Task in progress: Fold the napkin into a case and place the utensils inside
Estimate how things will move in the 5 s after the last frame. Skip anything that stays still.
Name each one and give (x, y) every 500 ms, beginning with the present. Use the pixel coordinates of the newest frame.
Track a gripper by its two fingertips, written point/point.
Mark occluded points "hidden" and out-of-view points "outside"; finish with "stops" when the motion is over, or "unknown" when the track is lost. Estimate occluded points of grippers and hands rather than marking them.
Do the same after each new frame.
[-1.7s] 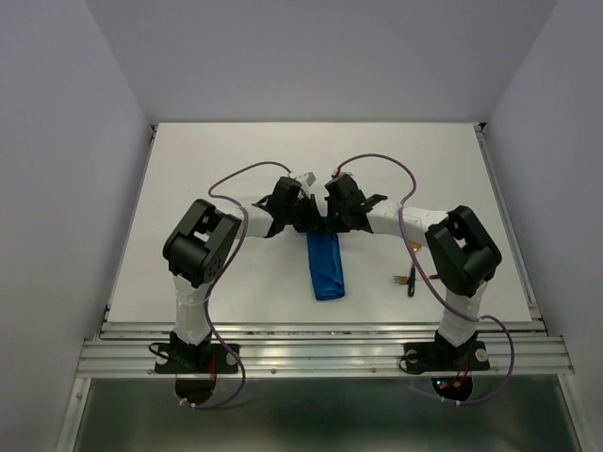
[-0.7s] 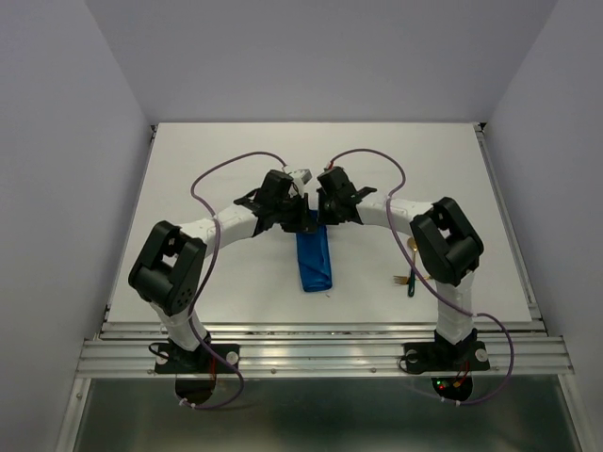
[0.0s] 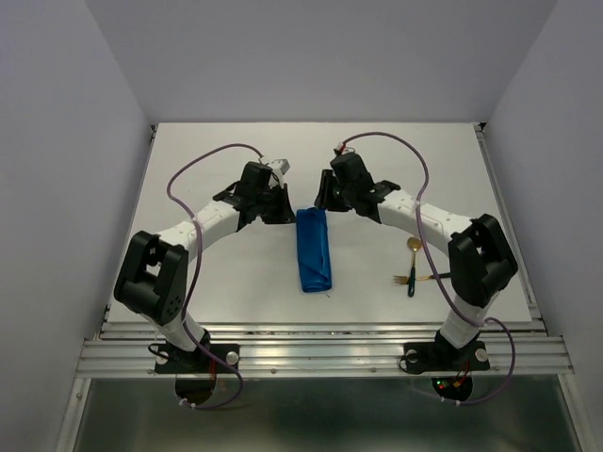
robot's left gripper: (296, 220)/(296, 220) (318, 228)/(322, 228) (319, 257)/(319, 257) (280, 241)/(280, 241) (296, 257)/(296, 257) (297, 257)/(297, 257) (297, 248)/(297, 248) (318, 233)/(319, 233) (321, 248)/(335, 247) (325, 240)/(343, 239) (316, 250)/(332, 249)
robot's right gripper: (317, 202)/(327, 202) (365, 220)/(374, 222) (355, 234)/(359, 235) (315, 273)/(316, 273) (322, 282)/(322, 282) (325, 265)/(325, 265) (328, 268)/(328, 268) (365, 223)/(383, 229) (370, 229)/(388, 237) (367, 230)/(385, 237) (367, 235)/(385, 242)

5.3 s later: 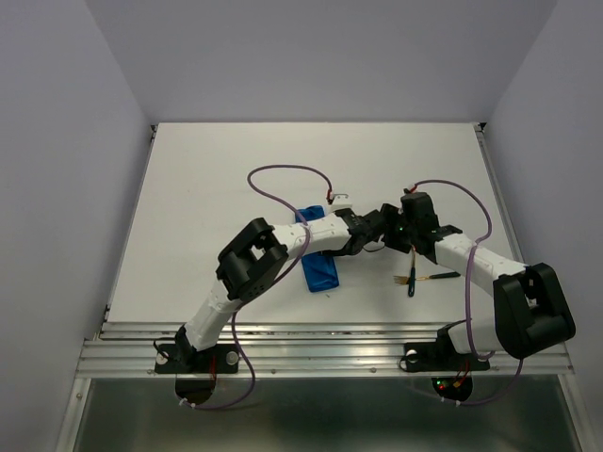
blue folded napkin: (318, 250) (318, 247) (318, 245) (346, 245) (351, 248) (348, 251) (341, 249) stops
robot's left gripper: (320, 249)/(330, 248) (325, 246)/(327, 246) (327, 245)/(327, 245) (355, 240)/(355, 240) (360, 238)/(360, 238) (345, 245)/(345, 245) (323, 240)/(333, 237) (323, 226)/(323, 226) (330, 267)/(330, 267) (329, 261)/(329, 261) (322, 275)/(322, 275)
robot's right gripper: (366, 236)/(384, 242) (365, 236)/(382, 243) (365, 235)/(382, 242) (365, 234)/(383, 241) (371, 224)/(389, 231) (372, 226)/(390, 233) (365, 234)/(382, 240) (350, 220)/(350, 220) (347, 223)/(347, 223) (351, 203)/(351, 203) (342, 227)/(342, 227)

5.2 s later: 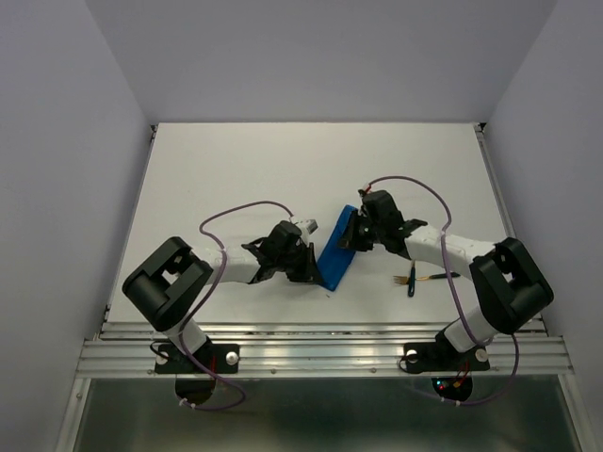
blue folded napkin: (340, 248) (343, 244) (342, 238) (341, 233) stops
gold spoon with dark handle: (413, 266) (413, 266) (413, 266) (413, 266) (412, 265) (397, 264) (376, 267) (375, 274) (375, 274) (347, 259) (301, 239)
robot's left gripper: (322, 280)/(322, 280) (322, 278)/(322, 278) (305, 239)/(305, 239) (294, 226)/(294, 226) (302, 233)/(302, 233) (304, 233)/(304, 233) (306, 232)/(306, 232) (321, 232)/(321, 232) (317, 233)/(317, 233) (290, 219)/(290, 219) (264, 214)/(277, 212)
robot's right gripper: (336, 244)/(336, 244) (330, 277)/(330, 277) (317, 254)/(317, 254) (396, 208)/(417, 219) (413, 256)/(423, 262) (401, 248)/(401, 248) (368, 258)/(374, 262) (378, 251)/(386, 255) (368, 277)/(381, 279) (363, 265)/(363, 265) (288, 244)/(289, 244)

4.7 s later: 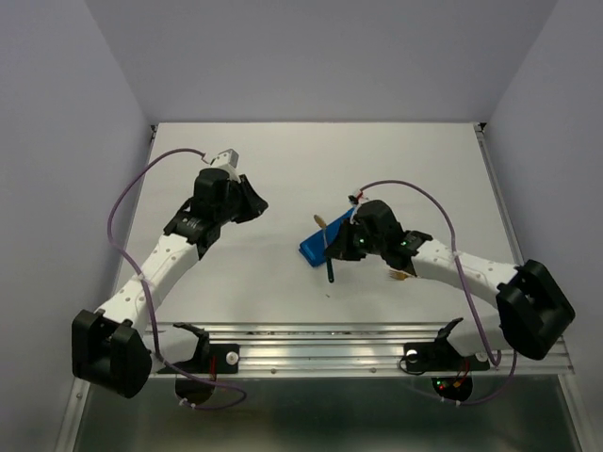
gold spoon with dark handle: (326, 248) (279, 231) (278, 229) (266, 230) (247, 233) (234, 235) (245, 234) (245, 234) (244, 236) (248, 251) (257, 264)
robot's left gripper: (264, 205)/(268, 204) (269, 222)/(281, 220) (281, 220)/(284, 219) (276, 221)/(276, 221) (246, 220)/(246, 220) (230, 236)/(230, 236) (227, 240)/(250, 227) (238, 211)/(258, 204) (236, 218)/(253, 211) (232, 243)/(249, 233) (238, 263)/(260, 254)
robot's right gripper: (323, 253)/(323, 253) (277, 236)/(277, 236) (277, 232)/(277, 232) (276, 233)/(280, 236) (309, 225)/(328, 226) (323, 240)/(344, 240) (324, 245)/(346, 245) (324, 247)/(344, 248) stops

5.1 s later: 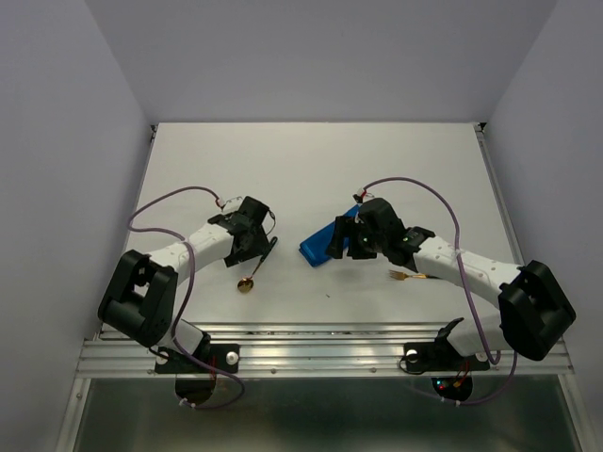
gold spoon with dark handle: (258, 266) (258, 266) (260, 266) (266, 264) (280, 238) (298, 235) (315, 231) (319, 235) (319, 236) (320, 238) (325, 234)
robot's left gripper: (238, 261)/(261, 252) (255, 260)/(273, 258) (261, 258)/(271, 257) (266, 256)/(268, 256) (281, 228)/(283, 228) (313, 222)/(315, 224) (323, 227)/(325, 229) (327, 234)/(328, 236) stops
robot's right gripper: (324, 252)/(345, 252) (324, 252)/(345, 252) (329, 247)/(350, 247) (346, 234)/(369, 237) (380, 210)/(401, 219) (377, 198)/(395, 209) (376, 194)/(394, 206) (371, 186)/(386, 200) (372, 184)/(386, 199) (368, 188)/(382, 203) (366, 185)/(379, 200)

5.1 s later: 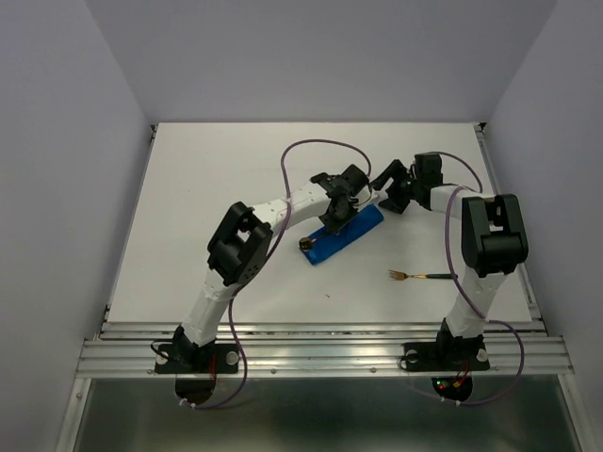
gold spoon with dark handle: (327, 233) (331, 234) (336, 231) (340, 225) (342, 221) stops
robot's left gripper: (331, 230)/(333, 232) (336, 232)/(338, 234) (340, 228)/(342, 230) (343, 220)/(345, 222) (347, 217)/(348, 218) (340, 212)/(350, 222) (331, 203)/(342, 213) (305, 214)/(311, 215) (310, 224)/(317, 224) (314, 233)/(319, 233) (309, 231)/(317, 231)

